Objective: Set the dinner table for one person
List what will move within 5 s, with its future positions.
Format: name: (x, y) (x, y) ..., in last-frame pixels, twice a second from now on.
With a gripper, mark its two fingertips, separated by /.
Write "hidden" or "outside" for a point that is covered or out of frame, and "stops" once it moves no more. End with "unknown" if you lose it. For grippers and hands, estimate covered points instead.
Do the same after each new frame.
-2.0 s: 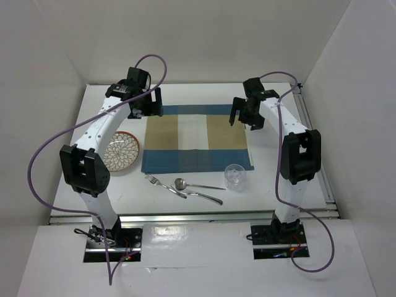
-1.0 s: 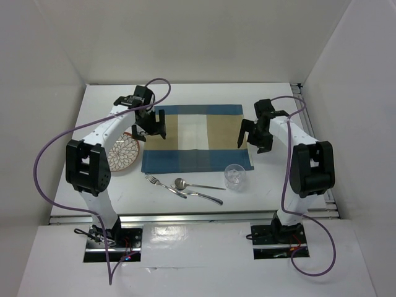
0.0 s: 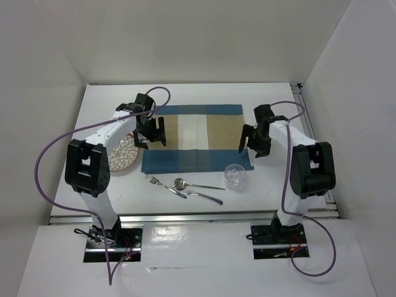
clear drinking glass: (235, 177) (235, 177) (235, 177) (235, 177) (235, 177) (235, 177) (235, 177) (235, 177) (235, 174) (233, 153) (229, 107)
robot's left gripper: (148, 148)/(165, 145) (145, 164)/(162, 160) (150, 142)/(166, 138) (142, 166)/(159, 162) (147, 161)/(163, 156) (146, 166)/(162, 161) (145, 165)/(161, 161) (144, 135)/(161, 130) (142, 134)/(159, 130) (140, 133)/(158, 129) (133, 138)/(151, 133)
robot's right gripper: (240, 152)/(256, 156) (244, 160)/(245, 161) (237, 141)/(237, 141) (240, 159)/(240, 159) (243, 162)/(243, 162) (243, 163)/(243, 163) (239, 157)/(254, 162) (243, 145)/(261, 152) (236, 175)/(248, 179) (245, 153)/(245, 153) (238, 108)/(238, 108)

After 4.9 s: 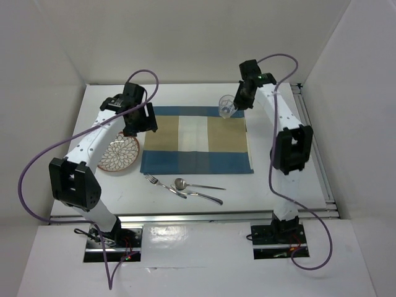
floral plate with brown rim: (118, 152) (118, 152) (118, 152) (118, 152) (118, 146) (119, 138) (126, 129) (170, 123) (184, 128) (191, 134) (196, 138)
robot's left gripper: (136, 135)/(154, 130) (118, 155)/(136, 145) (108, 179)/(121, 163) (108, 177)/(116, 161) (109, 166)/(111, 163) (105, 150)/(106, 149) (108, 139)/(109, 138) (143, 121)/(145, 120) (173, 137)/(174, 136) (176, 139)/(181, 137) (162, 136)/(178, 131)
robot's right gripper: (237, 109)/(238, 109) (241, 113)/(243, 114) (230, 106)/(247, 113) (236, 99)/(254, 108) (240, 103)/(258, 111) (242, 105)/(260, 113) (243, 106)/(261, 114) (243, 107)/(262, 115) (248, 109)/(268, 118) (245, 119)/(264, 127) (204, 164)/(218, 157)

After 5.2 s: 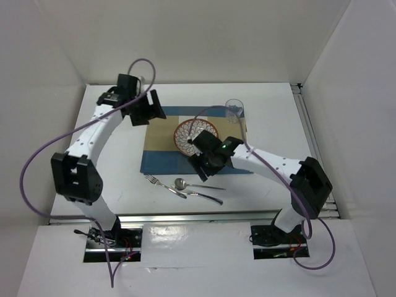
metal spoon: (198, 186) (198, 186) (198, 186) (199, 187) (207, 178) (228, 152) (232, 149) (230, 147) stops
robot's left gripper: (149, 123)/(165, 117) (131, 130)/(147, 122) (130, 131)/(147, 122) (131, 130)/(147, 122) (133, 128)/(148, 119) (144, 148)/(160, 141) (147, 175)/(162, 168) (151, 180)/(167, 172) (154, 189)/(167, 181) (161, 191)/(171, 184) (162, 189)/(164, 187)
robot's right gripper: (202, 178)/(213, 169) (196, 185)/(203, 178) (196, 189)/(202, 182) (198, 188)/(198, 188) (206, 176)/(206, 176) (228, 152)/(228, 152) (232, 150)/(232, 150) (231, 146)/(231, 146) (223, 147)/(234, 146) (224, 143)/(237, 142) (227, 142)/(240, 142)

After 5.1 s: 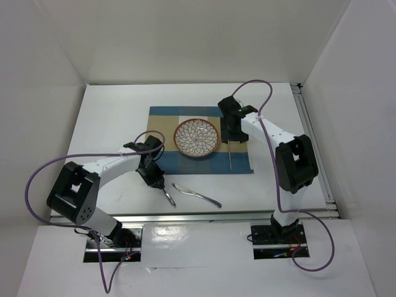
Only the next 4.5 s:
metal fork: (163, 189) (160, 176) (161, 155) (162, 144) stops
metal table knife: (197, 195) (197, 195) (197, 195) (197, 195) (197, 195) (196, 193) (201, 180) (225, 148) (240, 146) (238, 146)
robot's left gripper: (162, 187)/(162, 187) (155, 181)/(156, 181) (164, 144)/(164, 144) (162, 143)/(163, 143) (158, 142)/(169, 142) (154, 123)/(165, 121) (148, 119)/(159, 115) (140, 111)/(151, 107) (140, 117)/(151, 112) (142, 121)/(152, 116)
robot's right gripper: (227, 142)/(240, 142) (227, 143)/(240, 142) (223, 143)/(237, 142) (204, 191)/(211, 185) (198, 200)/(205, 192) (198, 196)/(200, 194) (195, 186)/(197, 184) (222, 150)/(225, 150) (239, 149)/(241, 149) (231, 144)/(245, 145)

